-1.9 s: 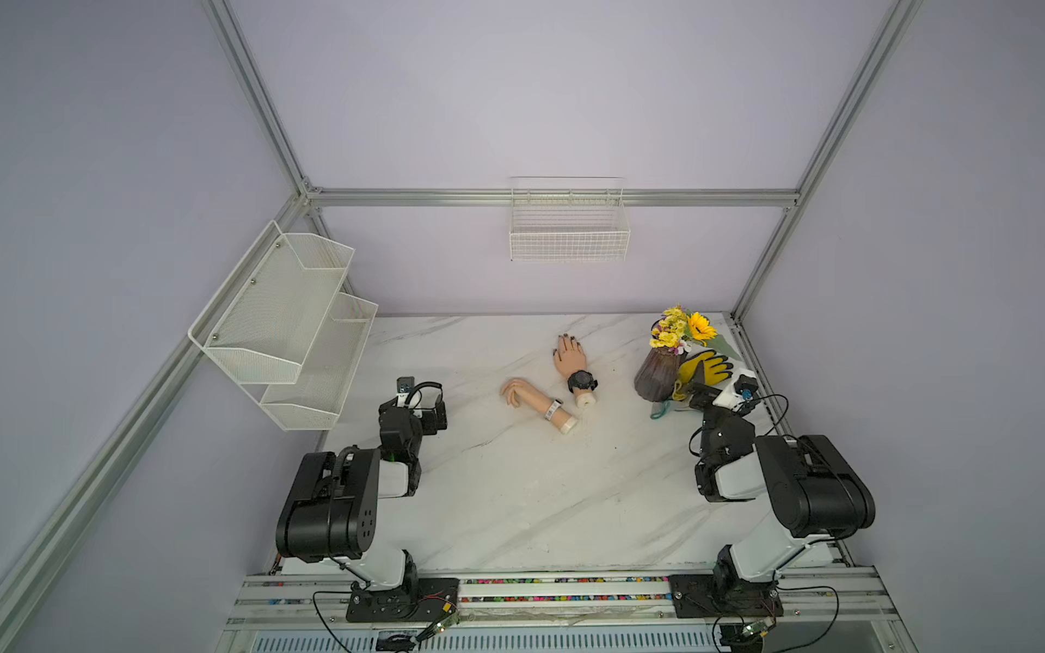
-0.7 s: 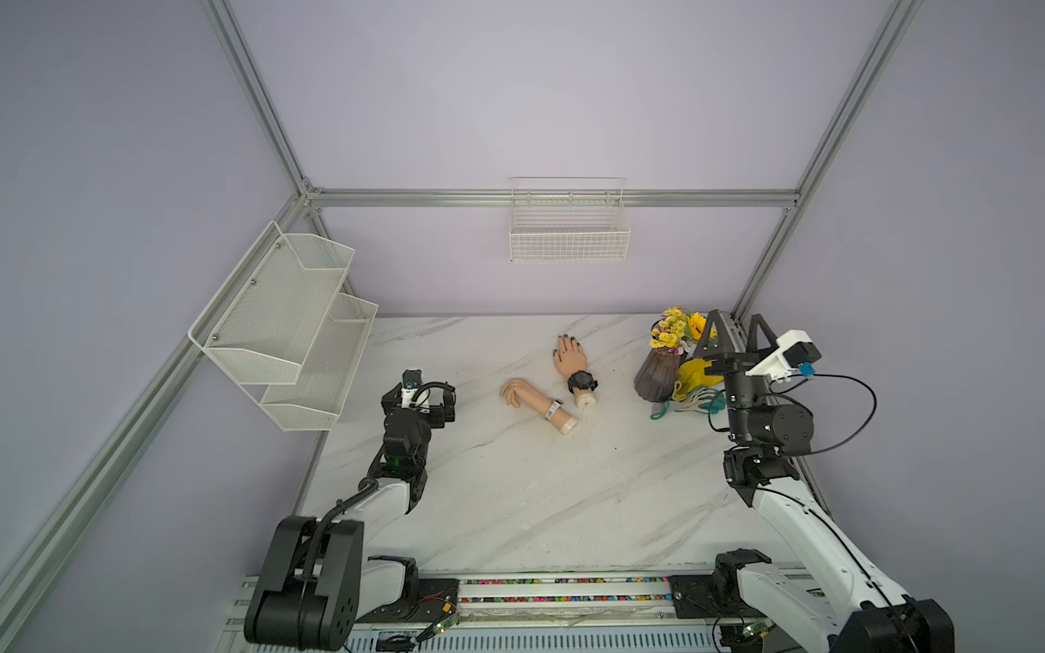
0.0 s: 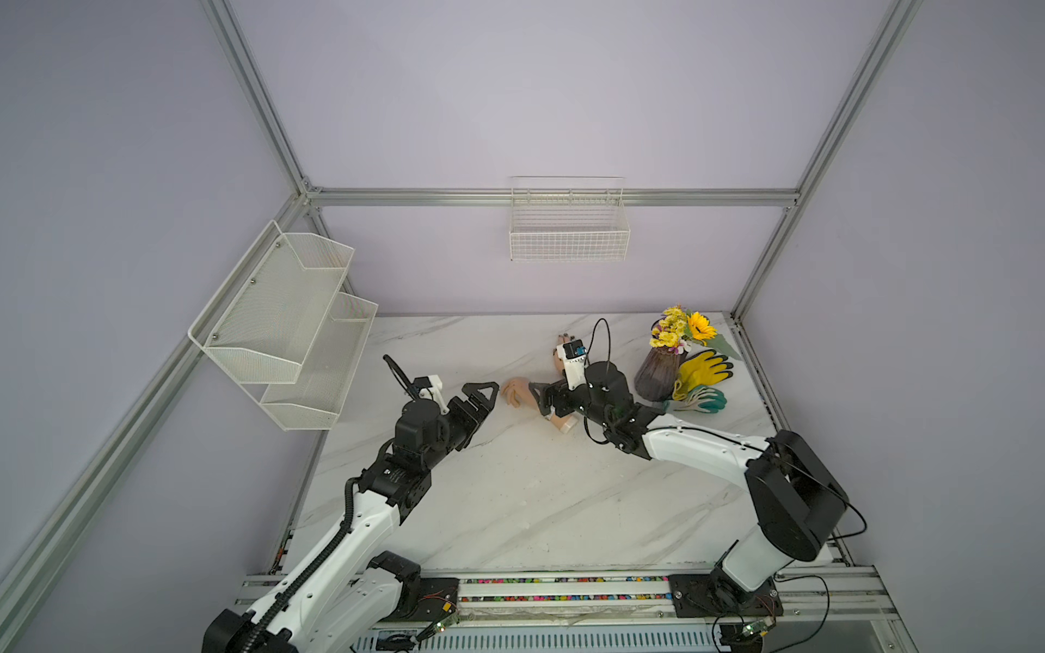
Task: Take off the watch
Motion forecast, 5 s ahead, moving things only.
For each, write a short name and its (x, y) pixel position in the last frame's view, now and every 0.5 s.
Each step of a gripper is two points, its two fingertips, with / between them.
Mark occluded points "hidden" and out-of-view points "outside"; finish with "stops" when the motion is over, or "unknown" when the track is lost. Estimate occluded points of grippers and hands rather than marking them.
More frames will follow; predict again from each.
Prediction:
mannequin hand with plain nails: (537, 403) (536, 403) (526, 411) (516, 418) (511, 431) (512, 434) (513, 428) (512, 424) (500, 437) stops
white-strap watch: hidden hidden hidden hidden hidden hidden (532, 428) (530, 431) (515, 449) (510, 455) (519, 441)
robot's left gripper: (480, 414)/(497, 387) (476, 445)/(493, 413) (476, 450)/(493, 418) (476, 449)/(498, 419) (472, 447)/(503, 424) (477, 437)/(511, 419) (481, 417)/(517, 405) (461, 412)/(498, 395) (483, 477)/(505, 448) (482, 464)/(492, 446) (490, 454)/(498, 438)
robot's right gripper: (531, 385)/(563, 373) (537, 411)/(569, 397) (534, 423)/(559, 411) (526, 431)/(541, 425) (509, 464)/(523, 462) (521, 439)/(548, 436) (528, 432)/(557, 423) (533, 440)/(549, 435) (512, 464)/(526, 463) (506, 473)/(531, 470) (509, 409)/(539, 407)

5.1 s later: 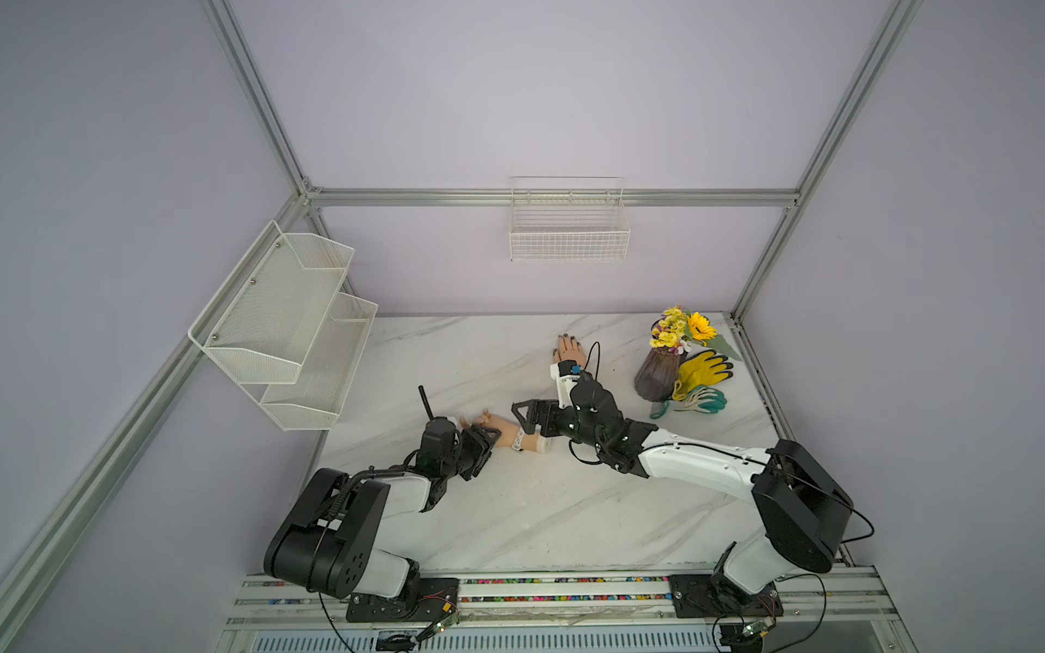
white-strap watch: (521, 438) (519, 441) (519, 443) (519, 446) (515, 449) (511, 451) (503, 454) stops
robot's left gripper: (490, 451)/(499, 433) (491, 439)/(494, 433) (495, 434)/(498, 428) (494, 435)/(497, 430) (492, 436)/(496, 431) (490, 435)/(493, 431) (484, 435)/(488, 430) (478, 433)/(482, 429) (477, 433)/(482, 429) (463, 436)/(480, 423) (470, 441)/(503, 429)
robot's right gripper: (512, 409)/(541, 408) (512, 418)/(539, 413) (518, 433)/(532, 430) (520, 434)/(527, 432) (518, 439)/(523, 439) (516, 444)/(517, 444) (505, 447)/(505, 447) (497, 447)/(498, 447) (485, 445)/(486, 445) (499, 465)/(522, 459) (499, 470)/(516, 467)

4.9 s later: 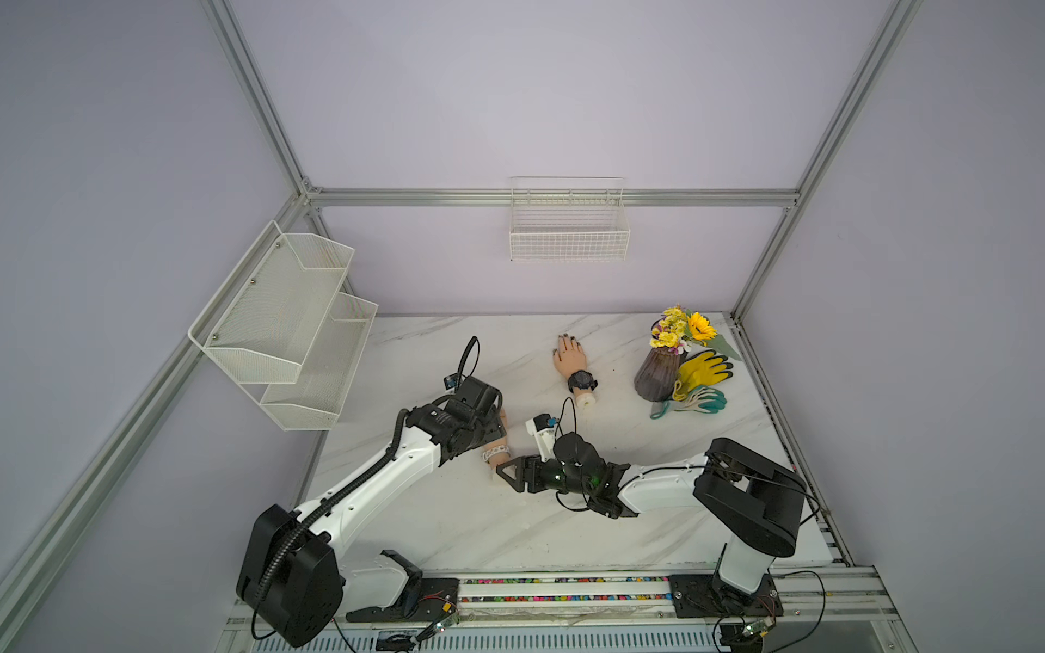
robot's left gripper: (467, 436)/(497, 424) (479, 452)/(510, 444) (481, 448)/(505, 442) (477, 450)/(508, 441) (464, 459)/(486, 434) (482, 433)/(489, 421) (473, 448)/(478, 440) (483, 448)/(487, 439) stops
robot's right gripper: (498, 469)/(515, 466) (499, 478)/(510, 476) (499, 477)/(510, 475) (488, 464)/(507, 462) (483, 464)/(499, 464) (486, 464)/(497, 464) (511, 447)/(533, 448) (501, 440)/(513, 438) (500, 448)/(507, 447) stops

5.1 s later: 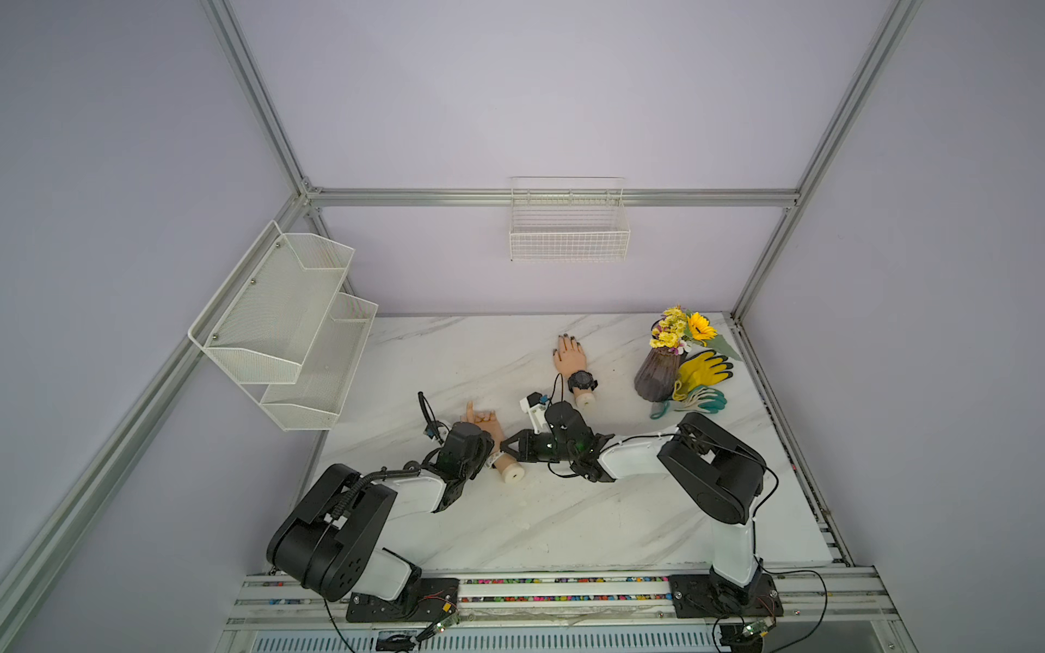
mannequin hand with plain nails: (495, 442) (493, 441) (493, 441) (490, 441) (490, 441) (490, 441) (488, 441) (489, 440) (491, 437) (497, 424) (505, 418)
robot's left gripper: (483, 444)/(487, 437) (480, 444)/(484, 437) (479, 446)/(484, 438) (480, 444)/(484, 436) (468, 446)/(483, 428) (429, 422)/(458, 401) (420, 439)/(461, 419) (425, 435)/(467, 419) (431, 434)/(472, 419) (454, 460)/(489, 442) (458, 463)/(491, 443)
robot's right gripper: (499, 449)/(500, 449) (496, 448)/(497, 448) (497, 450)/(497, 450) (479, 479)/(480, 479) (503, 443)/(521, 433) (489, 454)/(519, 429) (497, 450)/(515, 436) (497, 437)/(511, 427) (510, 429)/(511, 428) (529, 399)/(530, 398) (550, 376)/(551, 376)

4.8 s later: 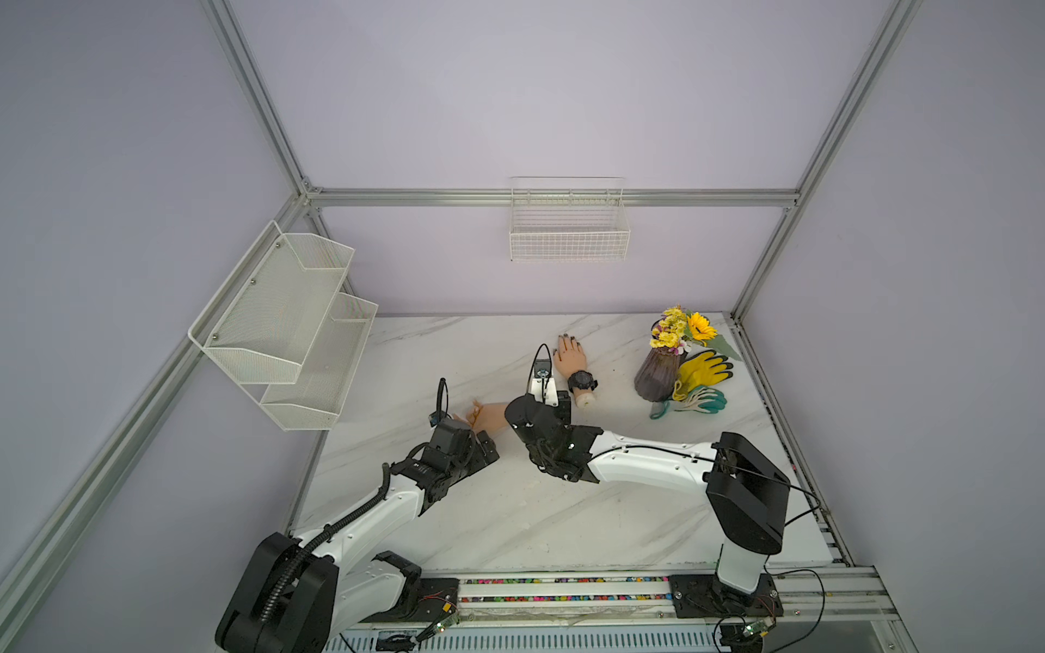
white-strap watch: hidden hidden (638, 389) (656, 425) (670, 427) (678, 428) (678, 428) (678, 428) (678, 428) (678, 428) hidden
robot's left gripper: (459, 464)/(493, 444) (459, 456)/(491, 435) (465, 447)/(495, 427) (468, 448)/(499, 430) (479, 441)/(509, 426) (479, 441)/(509, 427) (480, 434)/(509, 421) (486, 421)/(513, 413) (484, 423)/(511, 417) (485, 430)/(512, 425) (484, 441)/(513, 433)
robot's right gripper: (542, 381)/(544, 381) (588, 353)/(589, 354) (660, 382)/(661, 383) (671, 431)/(671, 432) (688, 442)/(688, 443) (701, 410)/(704, 431) (717, 333)/(726, 345) (513, 354)/(551, 350) (555, 387)/(591, 386) (565, 396)/(591, 396) (576, 397)/(594, 398)

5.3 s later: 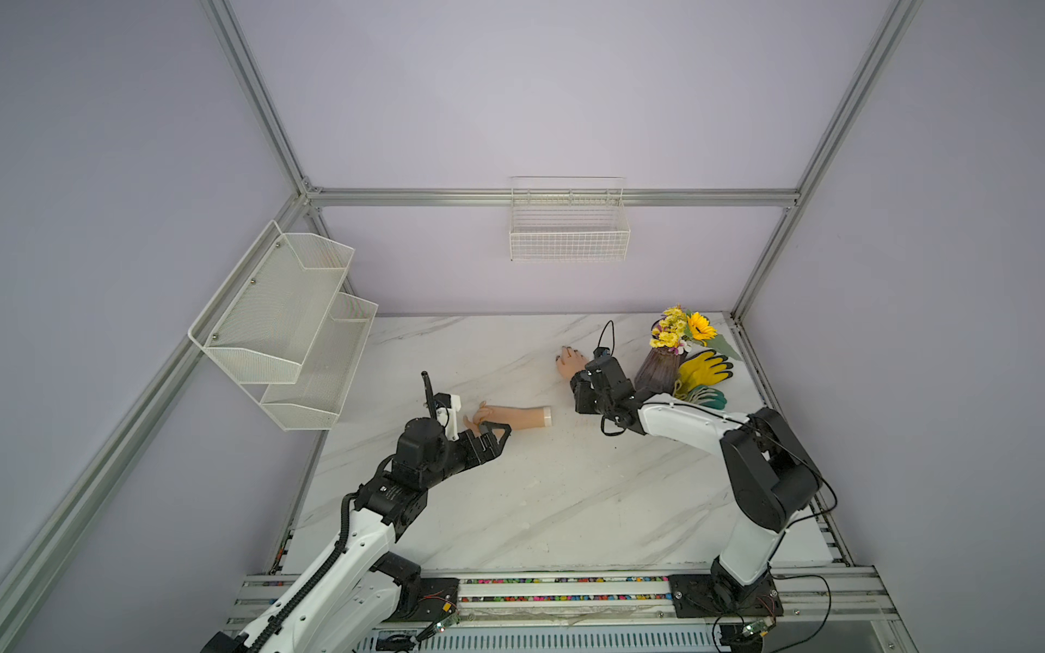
mannequin hand with plain nails: (508, 420) (490, 451) (463, 476) (447, 480) (446, 480) (446, 480) hidden (445, 476) stops
mannequin hand with dark nails: (576, 374) (537, 423) (528, 442) (536, 440) (542, 440) (542, 437) (541, 435) (535, 437) (526, 441) stops
black watch: (583, 382) (551, 418) (545, 433) (553, 431) (562, 437) (562, 436) (562, 436) (555, 441) (544, 449) (540, 450) (534, 454)
robot's left gripper: (481, 441)/(509, 428) (493, 436)/(509, 416) (492, 444)/(507, 423) (489, 433)/(516, 421) (516, 417)/(549, 433) (513, 415)/(547, 432) (514, 457)/(535, 434) (524, 464)/(534, 434) (523, 452)/(530, 430) stops
robot's right gripper: (574, 393)/(592, 394) (542, 419)/(557, 414) (537, 442)/(550, 435) (555, 421)/(568, 423) (565, 433)/(575, 441) (578, 421)/(599, 433) (569, 427)/(593, 425) (568, 441)/(578, 443) (562, 437)/(579, 443) (553, 433)/(576, 437) (544, 458)/(558, 461)

